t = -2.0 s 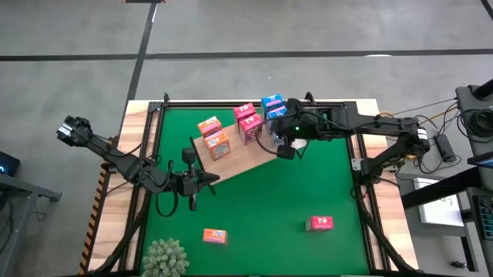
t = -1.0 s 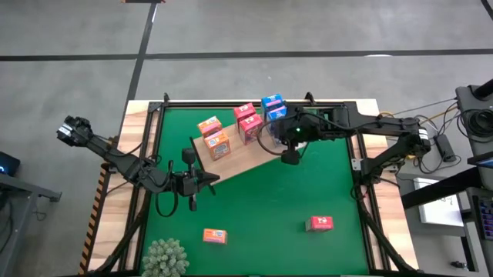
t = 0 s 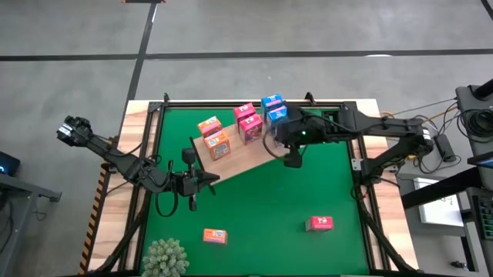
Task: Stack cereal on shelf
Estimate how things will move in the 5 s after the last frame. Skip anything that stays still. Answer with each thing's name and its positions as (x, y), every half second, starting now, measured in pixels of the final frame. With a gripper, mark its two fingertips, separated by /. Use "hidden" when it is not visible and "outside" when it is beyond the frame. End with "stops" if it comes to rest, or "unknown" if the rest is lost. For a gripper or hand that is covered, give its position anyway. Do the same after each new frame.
robot's left gripper: (219, 177)/(219, 177) (219, 177)/(219, 177) (220, 176)/(220, 177) (219, 187)/(220, 196) (218, 215)/(218, 230) (214, 225)/(215, 240) (214, 228)/(216, 243) (215, 227)/(216, 242) (215, 229)/(216, 240) (215, 231)/(215, 239) (220, 229)/(219, 237)
robot's right gripper: (275, 139)/(275, 139) (272, 167)/(272, 167) (268, 179)/(268, 179) (281, 172)/(281, 172) (288, 171)/(288, 171) stops

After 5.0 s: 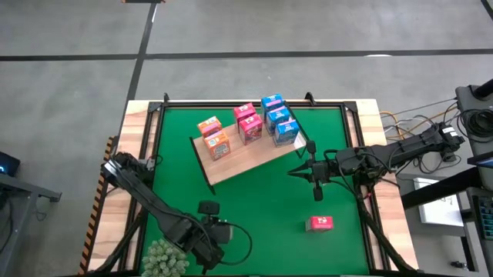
orange cereal box: (221, 232) (234, 203) (237, 184) hidden hidden hidden hidden hidden hidden hidden hidden
robot's left gripper: (220, 229)/(219, 237) (230, 205)/(230, 213) (231, 168)/(233, 176) (230, 163)/(233, 170) (229, 162)/(232, 169) (229, 159)/(232, 166) (228, 156)/(232, 165) stops

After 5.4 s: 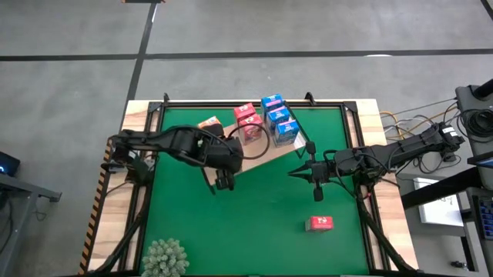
robot's left gripper: (230, 151)/(233, 165) (227, 163)/(228, 177) (219, 181)/(218, 193) (217, 180)/(218, 189) (216, 181)/(217, 184) (218, 180)/(218, 180) (220, 174)/(220, 174) stops
robot's right gripper: (288, 174)/(288, 174) (287, 174)/(287, 174) (287, 174)/(287, 173) (280, 175)/(280, 175) (262, 176)/(262, 176) (249, 163)/(249, 163) (244, 159)/(244, 159) (241, 154)/(241, 154) (240, 152)/(240, 152) (244, 159)/(244, 159) (239, 158)/(239, 158)

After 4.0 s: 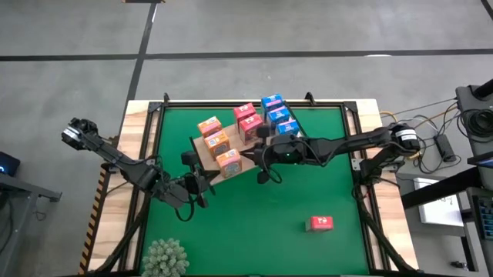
robot's right gripper: (240, 152)/(240, 152) (244, 159)/(244, 159) (239, 158)/(239, 158) (239, 159)/(239, 159) (239, 159)/(239, 159) (237, 159)/(237, 159) (241, 153)/(241, 153) (240, 173)/(240, 173) (236, 163)/(236, 163) (237, 163)/(237, 163) (267, 181)/(267, 181)

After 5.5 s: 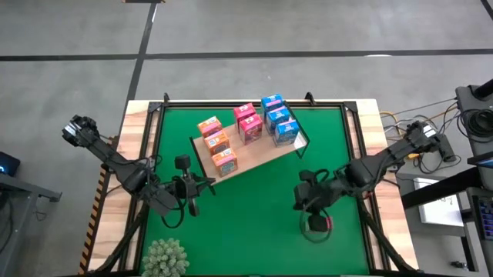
pink cereal box: (319, 224) (319, 224) (319, 224) (319, 224) (315, 222) (296, 211) (267, 182) (255, 163) (260, 155) (259, 151) (259, 148)
robot's right gripper: (293, 209)/(293, 209) (322, 215)/(322, 214) (320, 228)/(322, 215) (321, 230)/(322, 215) (321, 227)/(321, 219) (303, 216)/(303, 208) (277, 182)/(276, 174) (267, 165)/(265, 157) (267, 159)/(264, 152) (266, 152)/(263, 145) (264, 150)/(262, 142)

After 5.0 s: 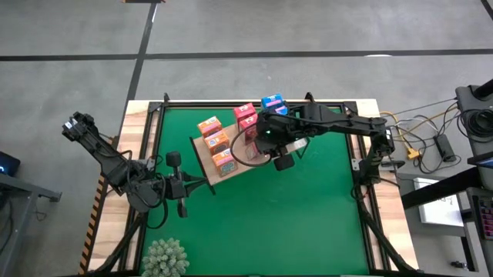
robot's right gripper: (264, 150)/(262, 142) (264, 150)/(261, 140) (262, 150)/(258, 136) (271, 147)/(268, 140) (274, 132)/(274, 132) (272, 132)/(272, 132) (271, 133)/(271, 133) (269, 133)/(268, 132) (267, 132)/(267, 131) (265, 131)/(265, 131) (259, 130)/(259, 130)

